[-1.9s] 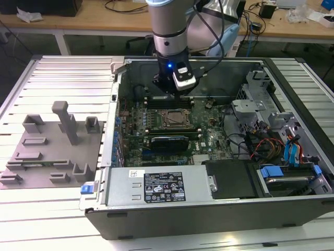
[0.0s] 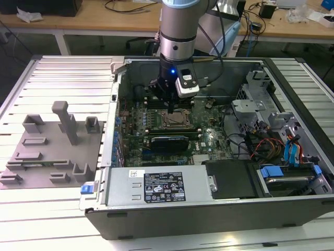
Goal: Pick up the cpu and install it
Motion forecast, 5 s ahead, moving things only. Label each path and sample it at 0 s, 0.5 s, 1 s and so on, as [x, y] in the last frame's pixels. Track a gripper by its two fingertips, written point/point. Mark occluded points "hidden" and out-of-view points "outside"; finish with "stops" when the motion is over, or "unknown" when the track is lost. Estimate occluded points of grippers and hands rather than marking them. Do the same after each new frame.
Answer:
gripper: [171, 112]/[171, 112] [176, 113]/[176, 113] [177, 114]/[177, 114] [177, 115]/[177, 115] [177, 115]/[177, 115] [177, 115]/[177, 115] [177, 115]/[177, 115] [178, 113]/[177, 113] [178, 115]/[178, 115] [179, 121]/[179, 120] [177, 123]/[176, 123]

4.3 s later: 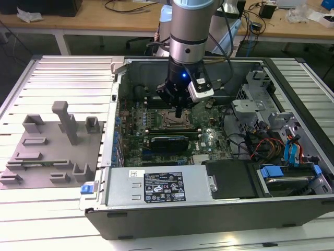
gripper: [178, 117]/[178, 117] [178, 123]/[178, 123] [174, 123]/[174, 123] [171, 125]/[171, 125] [171, 125]/[170, 125] [167, 126]/[166, 126] stops

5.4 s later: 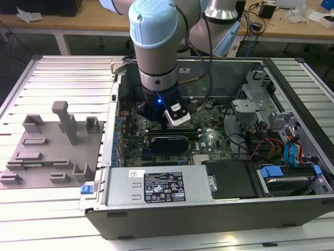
gripper: [164, 127]/[164, 127] [163, 127]/[163, 127] [163, 127]/[162, 127] [163, 127]/[163, 127] [163, 127]/[163, 127] [163, 125]/[163, 125] [163, 118]/[163, 118] [164, 112]/[164, 112] [168, 112]/[167, 112] [171, 113]/[171, 113] [171, 114]/[171, 114]

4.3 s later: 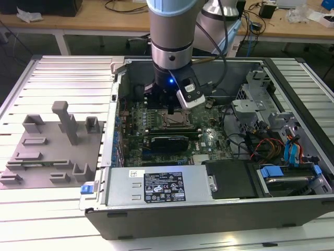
gripper: [171, 112]/[170, 112] [171, 114]/[171, 114] [171, 114]/[171, 114] [171, 116]/[171, 116] [171, 119]/[171, 119] [170, 121]/[170, 121] [167, 124]/[167, 124] [165, 126]/[165, 126] stops

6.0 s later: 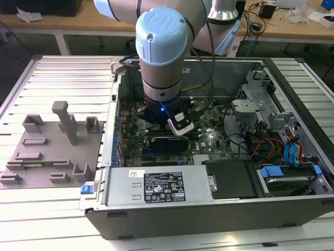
gripper: [163, 127]/[163, 127] [163, 127]/[163, 127] [163, 126]/[163, 126] [163, 126]/[163, 126] [163, 127]/[163, 127] [163, 127]/[163, 127] [163, 128]/[163, 128] [163, 125]/[163, 125] [163, 121]/[163, 121] [164, 116]/[164, 116] [165, 116]/[165, 116]

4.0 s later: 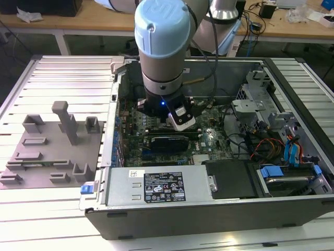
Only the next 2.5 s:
gripper: [163, 121]/[163, 121] [164, 116]/[164, 116] [165, 116]/[165, 116] [169, 118]/[168, 118] [174, 118]/[174, 118] [176, 114]/[175, 114]

